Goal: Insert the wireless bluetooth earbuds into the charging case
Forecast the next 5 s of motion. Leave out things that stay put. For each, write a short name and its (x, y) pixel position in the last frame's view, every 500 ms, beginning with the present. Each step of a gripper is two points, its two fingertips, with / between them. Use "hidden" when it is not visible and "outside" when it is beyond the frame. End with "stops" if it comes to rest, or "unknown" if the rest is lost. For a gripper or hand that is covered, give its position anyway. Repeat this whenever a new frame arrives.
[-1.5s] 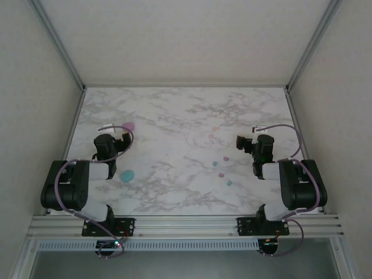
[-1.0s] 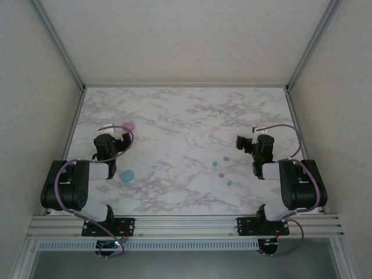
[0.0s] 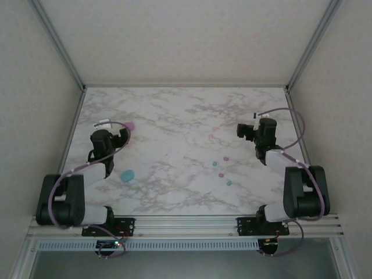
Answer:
teal charging case: (127, 176) (127, 176) (127, 176) (127, 176) (127, 176) (128, 176) (132, 175) (150, 170) (178, 166) stops
robot's left gripper: (102, 133)/(122, 129) (108, 138)/(121, 129) (115, 173)/(130, 165) (115, 175)/(134, 167) (120, 176)/(135, 169) (121, 177)/(136, 171) (123, 177)/(135, 172) (144, 167)/(156, 166) (174, 162)/(186, 166) (165, 151)/(184, 156) (116, 146)/(138, 141)
robot's right gripper: (241, 125)/(260, 127) (233, 129)/(249, 134) (228, 135)/(241, 142) (224, 139)/(238, 147) (224, 138)/(239, 146) (225, 139)/(240, 148) (226, 139)/(241, 147) (228, 140)/(244, 149) (235, 143)/(252, 152) (228, 138)/(242, 140) (193, 167)/(196, 157)

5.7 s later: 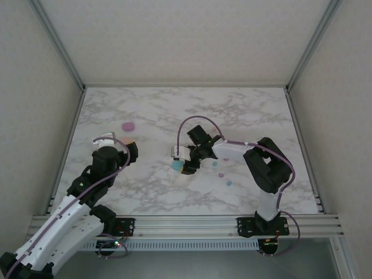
teal charging case: (178, 166) (178, 166) (178, 166) (180, 156) (183, 144) (185, 134) (185, 133) (184, 133) (184, 134) (183, 124) (184, 113)
robot's left gripper: (107, 148)/(129, 143) (105, 149)/(128, 144) (107, 150)/(129, 144) (134, 142)/(148, 149) (166, 129)/(172, 143) (176, 129)/(179, 144) (181, 131)/(183, 143) (183, 131)/(184, 142) (182, 133)/(183, 141) (181, 126)/(183, 134) (182, 109)/(185, 116)
robot's right gripper: (180, 171)/(180, 159) (180, 172)/(180, 162) (180, 172)/(180, 164) (183, 147)/(184, 140) (188, 143)/(187, 136) (186, 142)/(186, 134) (185, 142)/(185, 134) (185, 142)/(185, 134) (185, 143)/(184, 135) (191, 133)/(197, 119) (194, 109)/(198, 116)

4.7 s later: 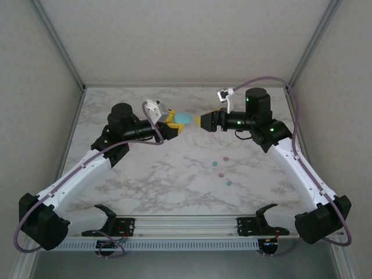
teal charging case: (183, 119) (185, 111) (185, 109) (186, 110) (187, 112) (188, 112) (187, 112) (186, 110) stops
robot's left gripper: (180, 117)/(183, 124) (184, 109)/(187, 116) (185, 107)/(188, 114) (185, 109)/(188, 116) (186, 110)/(189, 117) (186, 110)/(189, 117) (186, 110)/(189, 117) (184, 107)/(189, 118) (185, 103)/(190, 114) stops
robot's right gripper: (196, 120)/(204, 117) (190, 105)/(193, 114) (187, 109)/(188, 115) (187, 110)/(188, 116) (189, 108)/(190, 114) (189, 108)/(190, 115) (189, 110)/(190, 115) (188, 109)/(188, 114) (189, 106)/(189, 110) stops

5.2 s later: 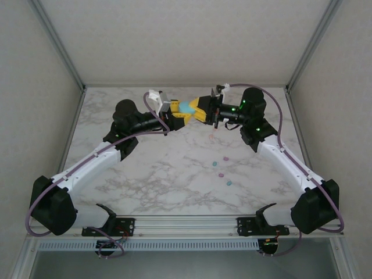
teal charging case: (187, 108) (189, 114) (191, 117) (194, 119) (194, 119) (194, 120) (193, 119) (189, 116) (185, 117) stops
robot's left gripper: (188, 106)/(190, 113) (189, 114)/(192, 120) (191, 116)/(194, 122) (194, 118)/(196, 125) (194, 119)/(197, 125) (195, 121)/(197, 127) (192, 120)/(195, 127) (188, 117)/(192, 124) (184, 118)/(187, 125) stops
robot's right gripper: (190, 107)/(190, 111) (200, 105)/(206, 111) (200, 124)/(209, 121) (195, 123)/(205, 120) (196, 124)/(205, 120) (198, 113)/(209, 110) (197, 107)/(209, 109) (229, 120)/(239, 124) (224, 163)/(231, 166) (228, 178)/(237, 181) (223, 179)/(231, 182)

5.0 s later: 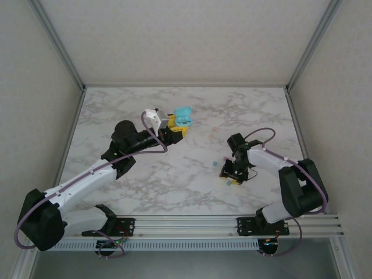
teal earbud: (229, 183) (227, 184) (224, 184) (224, 184) (224, 184) (223, 184) (223, 184) (224, 184) (225, 184) (224, 183) (220, 178)
robot's right gripper: (223, 179)/(231, 182) (222, 181)/(229, 184) (220, 183)/(228, 186) (216, 178)/(224, 179) (217, 182)/(226, 183) (218, 183)/(227, 184) (216, 181)/(225, 182) (216, 184)/(224, 184) (219, 183)/(227, 183) (221, 183)/(226, 183) (222, 183)/(225, 183)

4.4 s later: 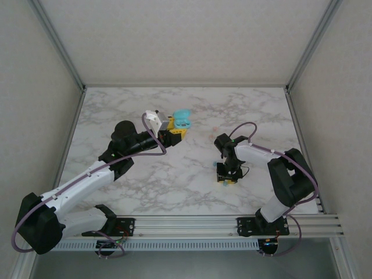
teal charging case: (182, 119) (181, 119) (181, 118) (173, 113) (171, 113) (175, 117) (181, 121) (184, 122) stops
teal earbud: (225, 184) (221, 179) (217, 174) (203, 158) (195, 143) (193, 134) (191, 127) (190, 125) stops
robot's left gripper: (181, 122)/(185, 128) (181, 122)/(185, 128) (181, 121)/(185, 127) (168, 112)/(173, 118) (170, 116)/(174, 122) (172, 120)/(176, 126) (181, 125)/(184, 132) (184, 124)/(187, 131) stops
robot's right gripper: (221, 182)/(227, 183) (222, 183)/(226, 183) (218, 178)/(220, 178) (198, 153)/(199, 154) (194, 140)/(195, 142) (192, 125)/(192, 127) (189, 121)/(190, 122) (190, 122)/(190, 123) (190, 121)/(191, 122) (191, 121)/(193, 123) (192, 121)/(195, 123)

